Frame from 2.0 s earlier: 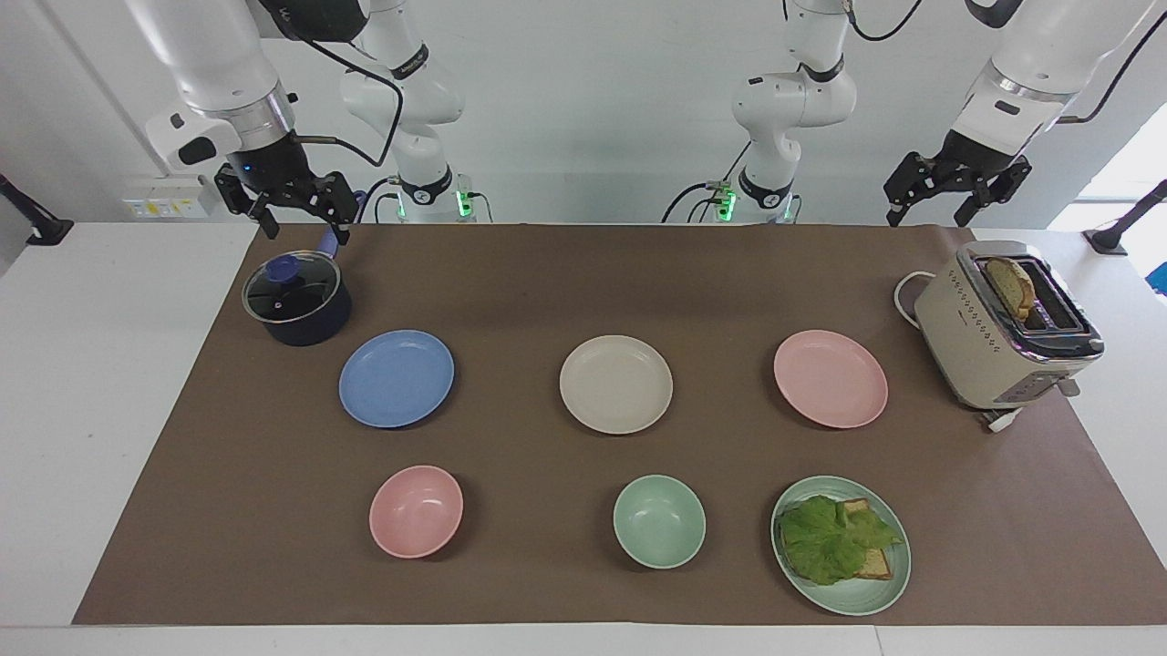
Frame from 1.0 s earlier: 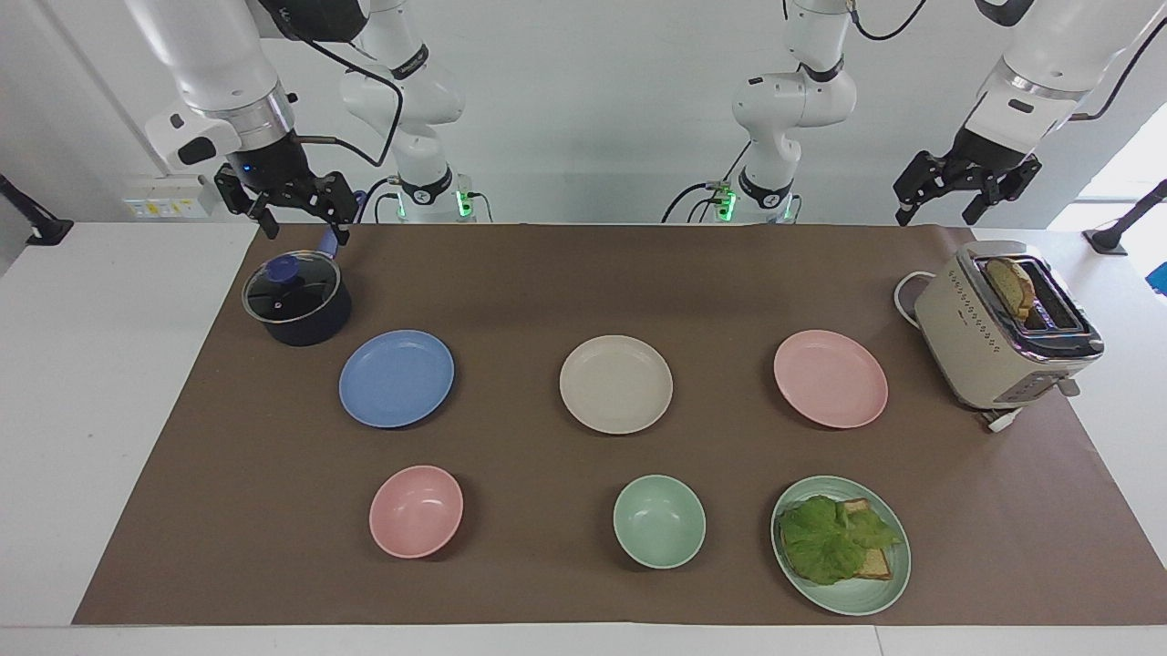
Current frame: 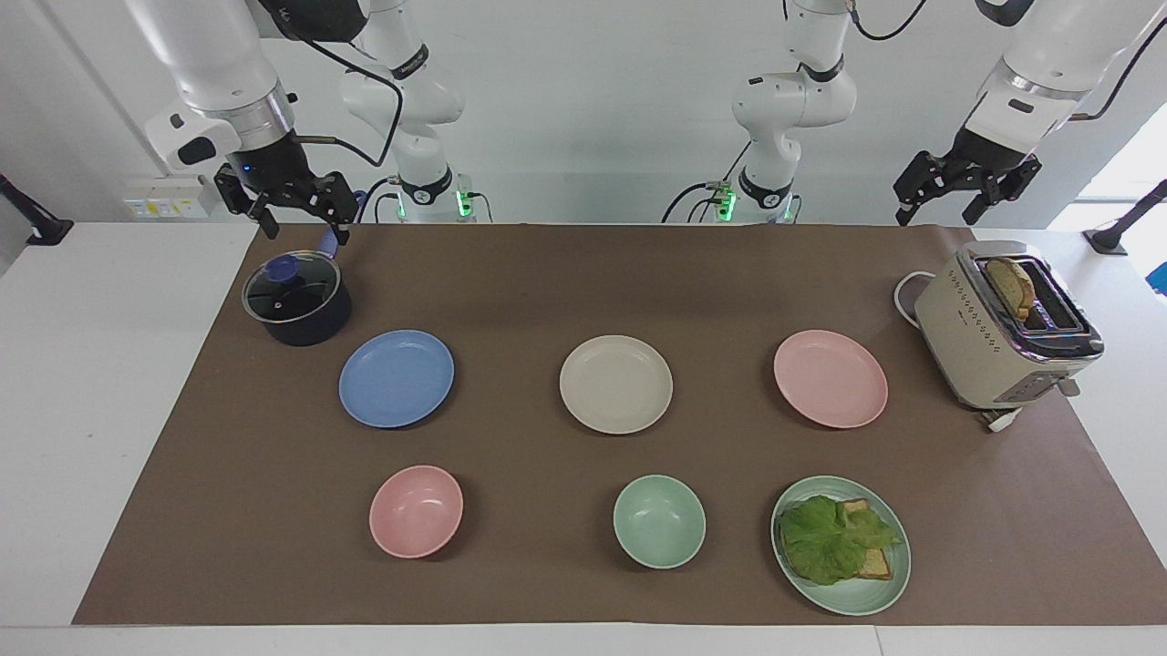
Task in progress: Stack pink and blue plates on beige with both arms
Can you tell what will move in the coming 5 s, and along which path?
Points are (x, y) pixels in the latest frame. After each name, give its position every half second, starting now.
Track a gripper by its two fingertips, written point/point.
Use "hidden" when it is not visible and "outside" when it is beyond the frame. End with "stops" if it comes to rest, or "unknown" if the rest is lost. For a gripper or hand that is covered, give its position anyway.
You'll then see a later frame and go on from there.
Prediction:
robot's left gripper: (905, 222)/(967, 220) (905, 222)/(967, 220) (905, 222)/(967, 220) (905, 222)/(967, 220) (905, 222)/(967, 220) (905, 222)/(967, 220) (909, 254)/(969, 251) (903, 343)/(954, 337) (870, 379)/(915, 371) (857, 381)/(900, 374) (871, 382)/(881, 381)

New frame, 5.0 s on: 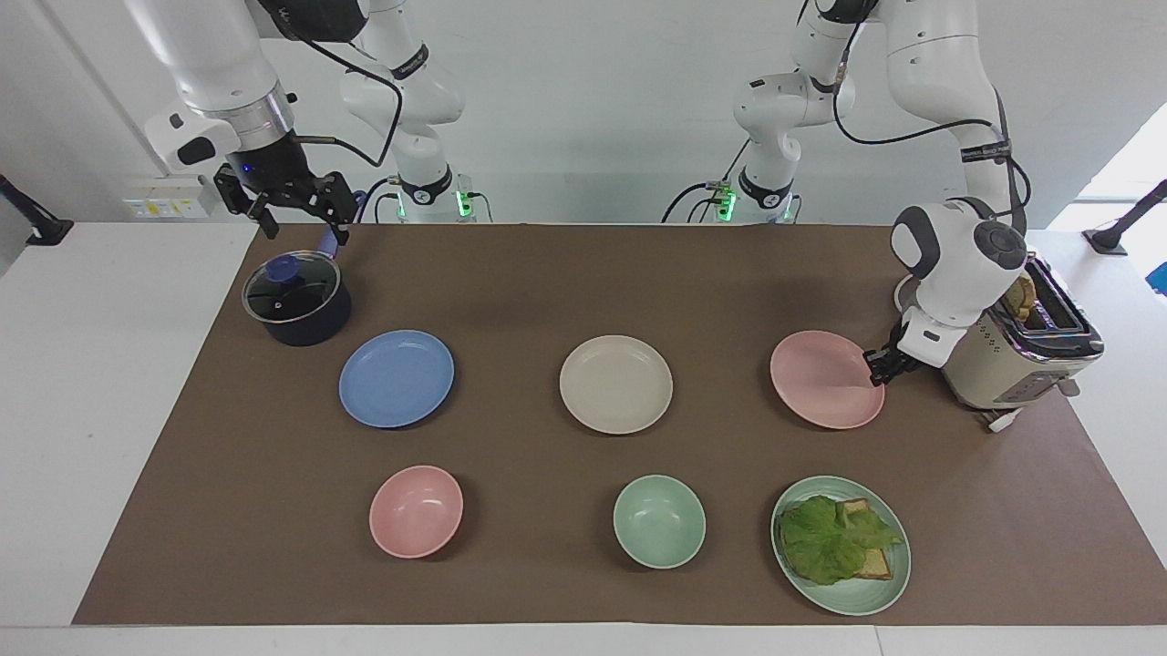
pink plate: (828, 379) (844, 404) (837, 363) (720, 363) (662, 393) (637, 394) (634, 392) (629, 388) stops
robot's left gripper: (874, 382)/(880, 381) (896, 390)/(898, 390) (898, 351)/(900, 351) (776, 346)/(778, 346) (712, 376)/(714, 375) (686, 378)/(688, 378) (686, 378)/(688, 377) (679, 370)/(681, 370) (675, 364)/(678, 363) (687, 369)/(724, 359) (804, 342)/(849, 329)
robot's right gripper: (276, 233)/(342, 239) (276, 233)/(342, 240) (276, 234)/(342, 240) (263, 238)/(328, 245) (252, 243)/(316, 251) (270, 273)/(331, 280) (288, 305)/(346, 312) (301, 335)/(356, 340) (310, 353)/(364, 357) (318, 367)/(370, 369) (312, 376)/(356, 376)

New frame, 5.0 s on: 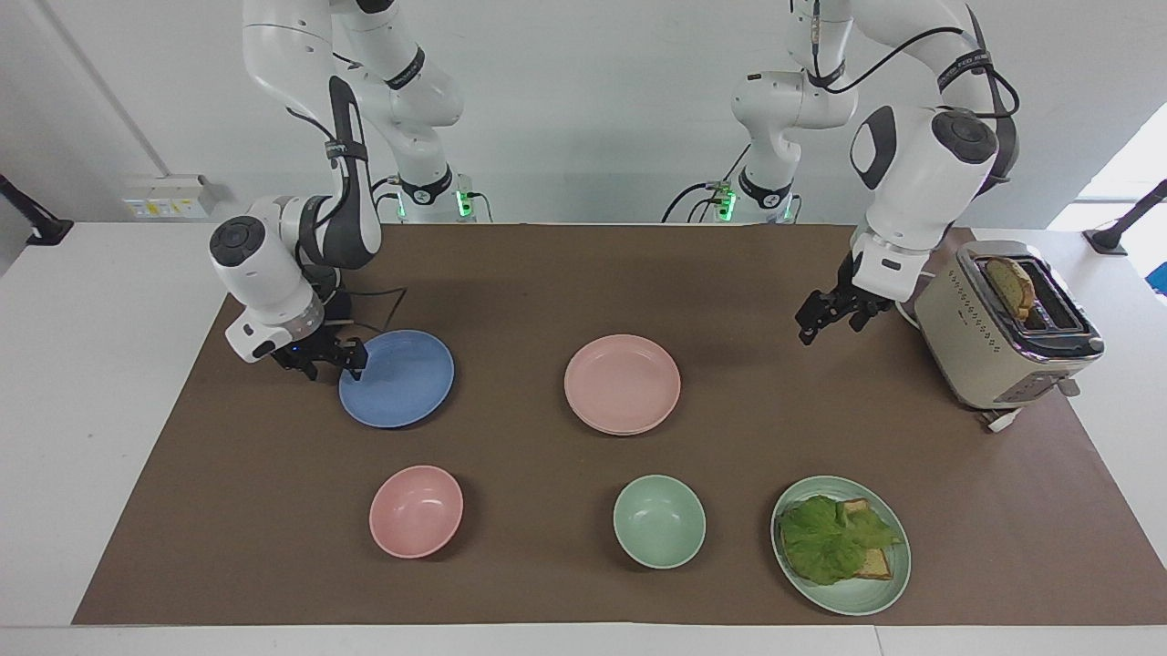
blue plate: (396, 377) (397, 377) (410, 375) (451, 342) (523, 351) (576, 357) (609, 371) (619, 372) stops
robot's left gripper: (808, 341)/(854, 329) (860, 316)/(916, 312) (891, 277)/(951, 272) (890, 264)/(950, 259) (901, 238)/(963, 234) stops
robot's right gripper: (314, 376)/(356, 376) (342, 377)/(352, 377) (353, 371)/(355, 371) (392, 341)/(394, 340) (465, 348)/(467, 348) (515, 354)/(517, 354) (553, 369)/(555, 369) (561, 370)/(562, 370) (554, 370)/(576, 369) (521, 361)/(571, 357) (388, 313)/(442, 318)

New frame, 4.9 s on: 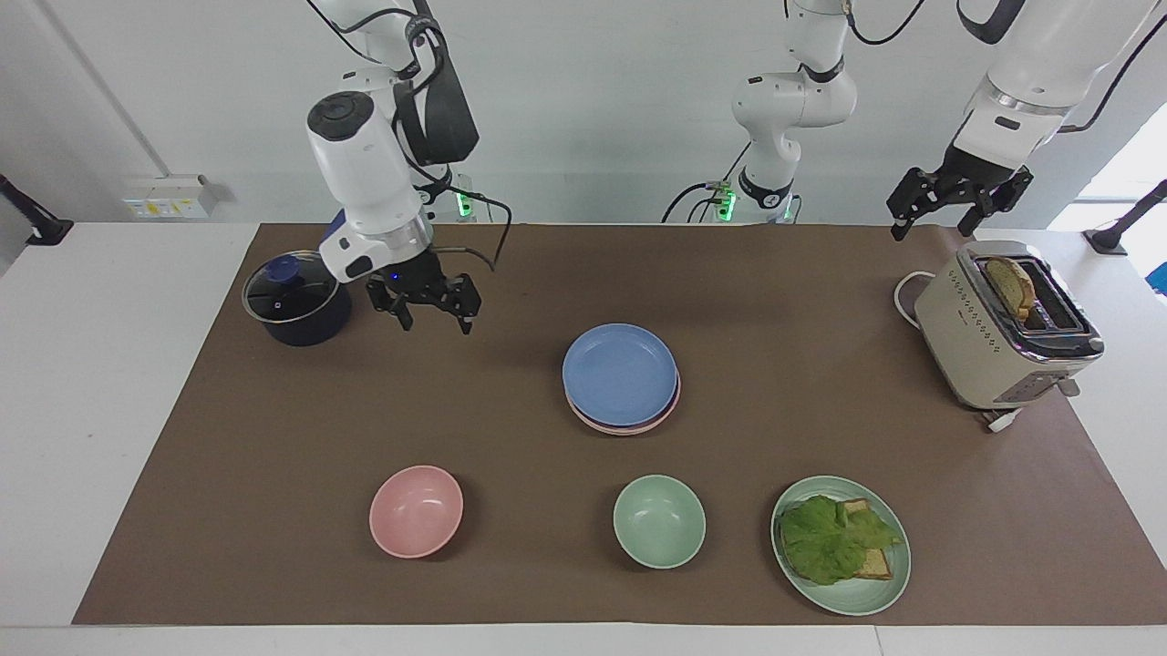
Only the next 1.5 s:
robot's right gripper: (412, 327)/(466, 330) (314, 268)/(373, 277) (284, 221)/(347, 233) (279, 219)/(343, 231)

